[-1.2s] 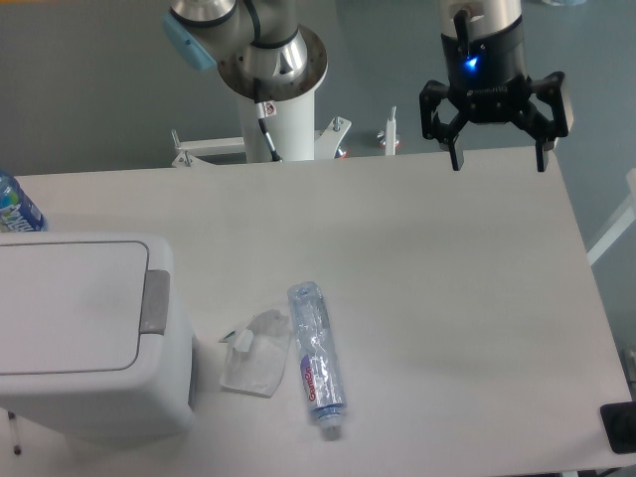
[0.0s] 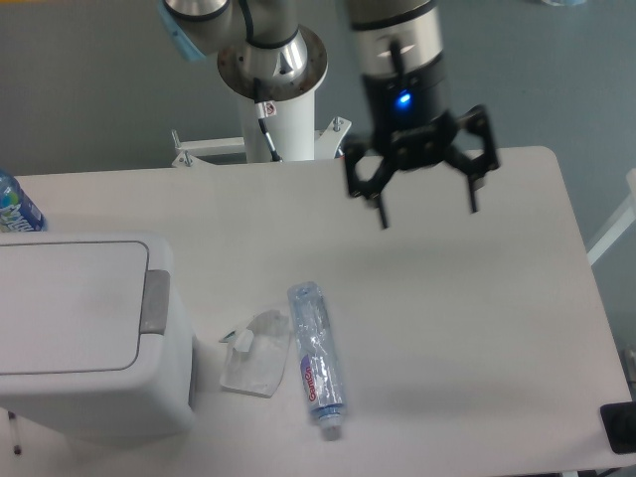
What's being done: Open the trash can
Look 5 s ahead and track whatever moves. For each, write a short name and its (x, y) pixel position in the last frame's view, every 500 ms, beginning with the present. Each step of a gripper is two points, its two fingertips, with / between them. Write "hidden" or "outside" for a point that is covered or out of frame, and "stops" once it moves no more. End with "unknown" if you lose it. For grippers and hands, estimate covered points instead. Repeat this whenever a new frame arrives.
gripper: (468, 208)/(388, 223) (375, 259)/(293, 272) (322, 283)/(240, 291) (286, 295)/(206, 301) (268, 295)/(188, 299) (243, 295)/(165, 302) (243, 297)/(167, 304) (244, 297)/(169, 305) (244, 299)/(169, 308) (244, 298)/(165, 305) (329, 283)/(251, 302)

